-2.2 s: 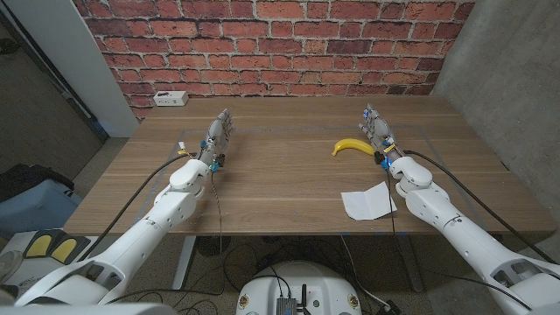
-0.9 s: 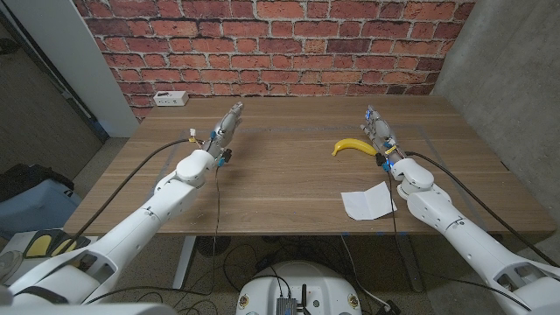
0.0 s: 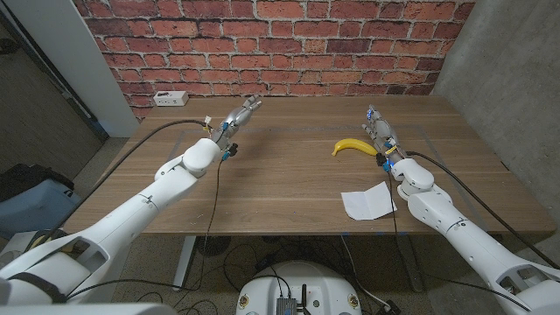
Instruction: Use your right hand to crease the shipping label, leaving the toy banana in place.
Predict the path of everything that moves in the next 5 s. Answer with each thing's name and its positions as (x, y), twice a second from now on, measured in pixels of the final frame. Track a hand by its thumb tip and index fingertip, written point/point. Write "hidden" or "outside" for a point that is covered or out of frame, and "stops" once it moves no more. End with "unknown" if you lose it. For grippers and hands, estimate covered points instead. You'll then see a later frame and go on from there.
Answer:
left robot hand: (261, 102)/(258, 95) (271, 102)/(268, 91) (282, 103)/(277, 90) (291, 106)/(287, 93) (299, 110)/(297, 96) (306, 115)/(306, 100) (313, 120)/(314, 106) (320, 127)/(322, 113) (325, 134)/(328, 120) (329, 141)/(334, 128) (333, 148)/(340, 136)
right robot hand: (373, 113)/(370, 106) (374, 112)/(371, 105) (375, 112)/(373, 104) (377, 113)/(374, 106) (379, 114)/(375, 107) (381, 115)/(377, 108) (384, 117)/(380, 109) (387, 120)/(384, 112) (390, 122)/(387, 115) (393, 126)/(389, 119) (396, 131)/(393, 124)

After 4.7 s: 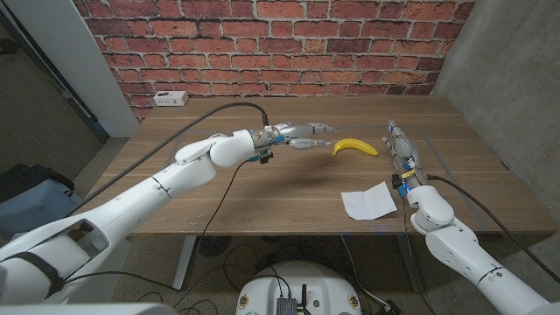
left robot hand: (331, 144)/(336, 131) (334, 151)/(342, 140) (338, 158)/(347, 148) (339, 166)/(349, 157) (340, 174)/(352, 167) (340, 182)/(354, 176) (339, 188)/(353, 184) (337, 193)/(352, 191) (336, 198)/(351, 198) (335, 204)/(350, 203) (335, 206)/(351, 206)
right robot hand: (394, 128)/(390, 121) (398, 134)/(395, 126) (402, 141)/(397, 132) (402, 146)/(398, 138) (403, 152)/(399, 143) (403, 157)/(400, 148) (403, 161)/(399, 153) (402, 164)/(398, 156) (400, 168)/(396, 160) (397, 170)/(393, 162) (393, 172)/(390, 164)

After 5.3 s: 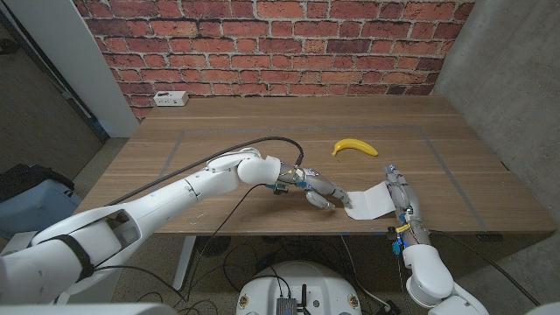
right robot hand: (391, 173)/(388, 165) (386, 172)/(384, 164) (382, 170)/(380, 163) (378, 169)/(375, 160) (380, 170)/(377, 167) (386, 172)/(384, 179) (397, 171)/(391, 180) (404, 171)/(393, 179) (405, 170)/(389, 180) (397, 170)/(383, 179) (390, 169)/(377, 179)

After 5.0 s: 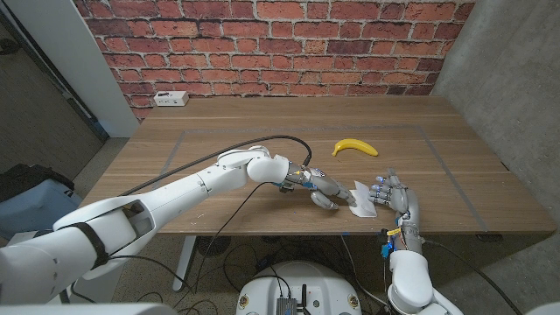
white paper shipping label: (363, 200) (361, 200) (358, 200) (356, 199) (354, 198) stops
left robot hand: (339, 207)/(356, 207) (337, 209)/(353, 205) (336, 210)/(350, 204) (336, 210)/(347, 202) (338, 203)/(344, 196) (340, 196)/(341, 190) (342, 188)/(343, 181) (343, 184)/(345, 175) (342, 192)/(344, 184) (341, 201)/(344, 193) (340, 208)/(345, 199)
right robot hand: (390, 169)/(377, 179) (384, 169)/(372, 181) (378, 169)/(368, 182) (371, 169)/(363, 183) (364, 168)/(359, 184) (356, 168)/(354, 186) (355, 167)/(353, 185) (354, 165)/(353, 184) stops

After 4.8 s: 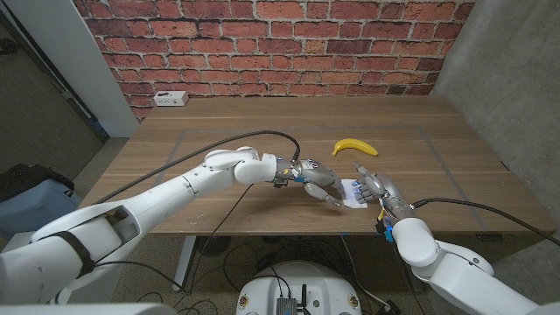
left robot hand: (340, 206)/(345, 198) (339, 211)/(347, 200) (341, 212)/(349, 199) (343, 205)/(347, 191) (344, 198)/(348, 182) (345, 199)/(347, 188) (345, 203)/(346, 194) (346, 206)/(346, 197) (347, 207)/(348, 197) (339, 204)/(351, 197) (337, 203)/(353, 196)
right robot hand: (354, 162)/(354, 183) (357, 162)/(355, 183) (357, 162)/(355, 183) (356, 161)/(357, 183) (356, 161)/(357, 183) (357, 161)/(357, 183) (358, 161)/(357, 183) (360, 162)/(359, 183) (365, 165)/(364, 178) (366, 162)/(362, 170) (361, 165)/(356, 167)

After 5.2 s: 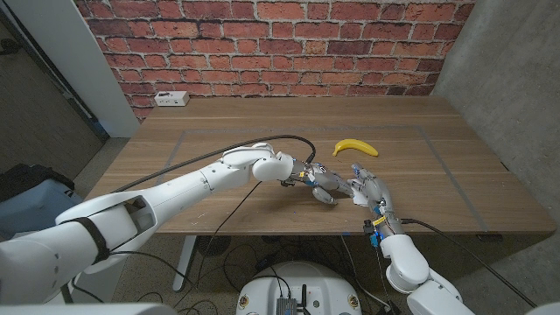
white paper shipping label: (363, 193) (364, 192) (366, 191) (367, 190) (367, 190) (367, 189) (368, 189) (370, 189) (375, 189) (379, 188) (380, 187)
right robot hand: (358, 166)/(353, 166) (361, 163)/(360, 169) (372, 162)/(371, 176) (379, 163)/(377, 177) (376, 162)/(374, 177) (373, 162)/(372, 177) (370, 163)/(370, 178) (372, 167)/(374, 176) (379, 169)/(381, 170) (384, 167)/(385, 162) (386, 155)/(387, 150)

